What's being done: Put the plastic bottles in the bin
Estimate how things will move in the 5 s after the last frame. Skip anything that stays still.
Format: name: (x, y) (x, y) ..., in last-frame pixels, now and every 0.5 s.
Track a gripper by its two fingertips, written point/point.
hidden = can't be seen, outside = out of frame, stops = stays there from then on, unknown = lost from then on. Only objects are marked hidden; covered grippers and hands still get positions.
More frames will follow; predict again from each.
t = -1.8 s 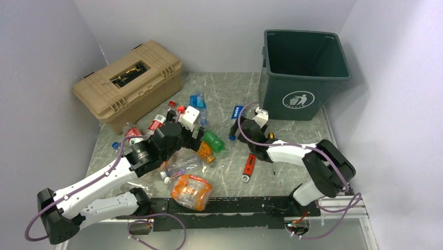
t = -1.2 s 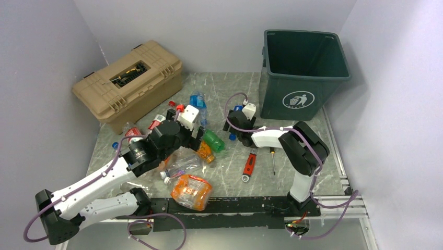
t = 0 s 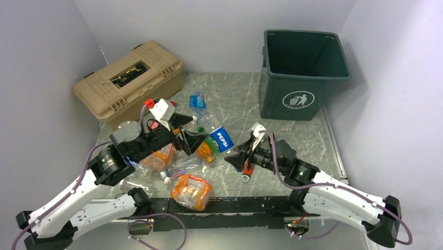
Pepsi bottle: (219, 138) (219, 140) (223, 137) (223, 136) (218, 142) (218, 142) (218, 142) (207, 134) (191, 120) (191, 114) (193, 112)
robot's left gripper: (193, 118)/(208, 133) (200, 126)/(213, 136) (206, 128)/(219, 134) (207, 127)/(218, 132) (215, 125)/(222, 129) (220, 126)/(226, 131) (222, 127)/(227, 131) (208, 117)/(213, 122) (181, 101)/(185, 103) (181, 102)/(179, 100) (183, 100)/(179, 98)
robot's right gripper: (226, 157)/(232, 148) (224, 160)/(230, 151) (225, 158)/(230, 149) (225, 156)/(230, 146) (223, 162)/(226, 151) (223, 162)/(226, 151) (223, 164)/(227, 151) (227, 150)/(234, 133) (233, 134)/(241, 119) (225, 121)/(230, 109) (221, 113)/(225, 102)

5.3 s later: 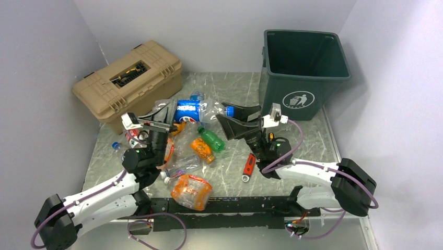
Pepsi bottle: (191, 111) (190, 113) (190, 113) (190, 113) (185, 112) (164, 113) (172, 120) (170, 122) (182, 121) (186, 114) (188, 112)
robot's left gripper: (182, 100)/(177, 98) (182, 101)/(176, 100) (183, 101)/(177, 100) (181, 102)/(176, 101) (181, 100)/(176, 99) (149, 99)/(151, 97) (160, 109)/(168, 106) (157, 111)/(165, 108) (174, 110)/(176, 107) (177, 102)/(175, 100) (171, 102)/(170, 101)
robot's right gripper: (217, 114)/(222, 102) (218, 110)/(222, 99) (219, 109)/(223, 98) (221, 109)/(225, 99) (217, 109)/(223, 100) (244, 105)/(252, 98) (231, 123)/(252, 123) (258, 113)/(263, 113) (244, 112)/(255, 108) (242, 100)/(252, 94) (242, 102)/(252, 95)

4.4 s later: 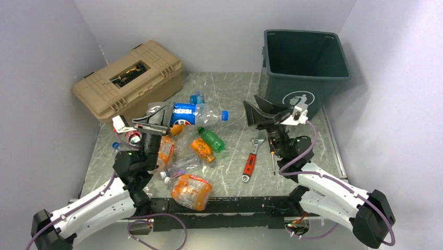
Pepsi bottle: (186, 114) (187, 112) (189, 110) (191, 108) (199, 115) (209, 109) (222, 93) (260, 64) (307, 31) hidden hidden
robot's left gripper: (175, 103)/(174, 101) (173, 102)/(172, 100) (167, 99)/(172, 97) (181, 91)/(192, 93) (200, 99)/(210, 105) (200, 99)/(211, 106) (183, 99)/(200, 107) (151, 104)/(172, 106) (151, 110)/(175, 113) (153, 112)/(177, 116) (154, 115)/(176, 119)
robot's right gripper: (244, 101)/(254, 95) (243, 101)/(253, 95) (222, 113)/(241, 102) (223, 132)/(237, 114) (213, 143)/(226, 120) (204, 137)/(212, 123) (213, 126)/(224, 114) (275, 50)/(292, 50) (293, 48)/(310, 52) (284, 39)/(307, 46) (247, 79)/(247, 79)

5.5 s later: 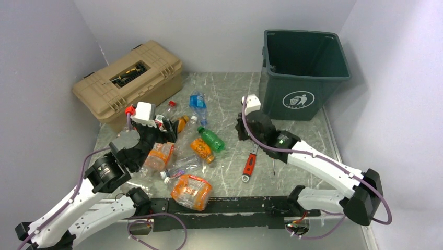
green bottle: (213, 140) (213, 140) (213, 140) (210, 137) (214, 134) (232, 129) (236, 132) (235, 132) (233, 132) (230, 132) (220, 133)
robot's left gripper: (156, 115)/(178, 120) (157, 115)/(179, 120) (160, 116)/(181, 120) (161, 117)/(183, 122) (161, 117)/(183, 122) (171, 115)/(192, 120) (207, 114)/(219, 121) (227, 130)/(234, 140) (230, 132)/(237, 141) (233, 136)/(237, 142) (222, 130)/(227, 139)
robot's right gripper: (237, 126)/(237, 126) (226, 127)/(229, 127) (214, 135)/(230, 131) (209, 143)/(224, 137) (216, 143)/(227, 139) (229, 141)/(238, 134) (232, 147)/(238, 139) (229, 146)/(234, 139) (225, 148)/(230, 140) (221, 149)/(226, 141) (227, 145)/(237, 130)

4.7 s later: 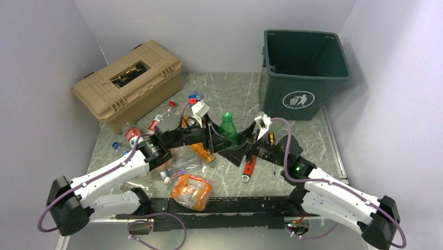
green bottle: (228, 133) (217, 134) (215, 138) (216, 138) (233, 115) (264, 77) hidden hidden hidden hidden hidden
robot's left gripper: (231, 135)/(235, 142) (220, 131)/(225, 141) (217, 136)/(222, 147) (217, 136)/(222, 147) (211, 128)/(222, 145) (176, 112)/(195, 126) (177, 116)/(196, 129) (178, 116)/(197, 128) (175, 116)/(195, 127) (160, 115)/(183, 121) (159, 117)/(182, 122)
robot's right gripper: (219, 151)/(226, 138) (234, 126)/(247, 112) (216, 123)/(229, 111) (214, 126)/(219, 120) (220, 119)/(226, 114) (289, 40)/(300, 41) (319, 29)/(328, 33) (307, 43)/(326, 52) (293, 22)/(315, 30) (211, 112)/(229, 103) (211, 156)/(227, 148)

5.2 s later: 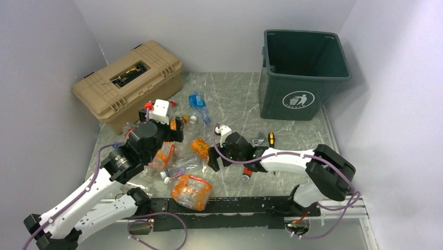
small orange bottle with orange cap: (203, 150) (203, 150) (208, 148) (214, 146) (227, 148) (232, 150) (227, 152) (225, 151) (226, 151) (227, 151) (225, 146)
robot's left gripper: (160, 117)/(183, 122) (162, 118)/(185, 124) (163, 118)/(185, 124) (162, 117)/(184, 124) (193, 124)/(205, 145) (207, 130)/(209, 155) (215, 137)/(211, 159) (219, 137)/(215, 154) (220, 142)/(218, 153) (220, 144)/(219, 156) (215, 139)/(219, 153)
robot's right gripper: (208, 163)/(223, 154) (205, 164)/(217, 155) (204, 160)/(211, 154) (215, 160)/(221, 155) (232, 156)/(239, 150) (240, 165)/(247, 158) (231, 160)/(237, 153) (230, 160)/(236, 152) (232, 161)/(238, 153) (224, 153)/(238, 136) (253, 117)/(256, 115)

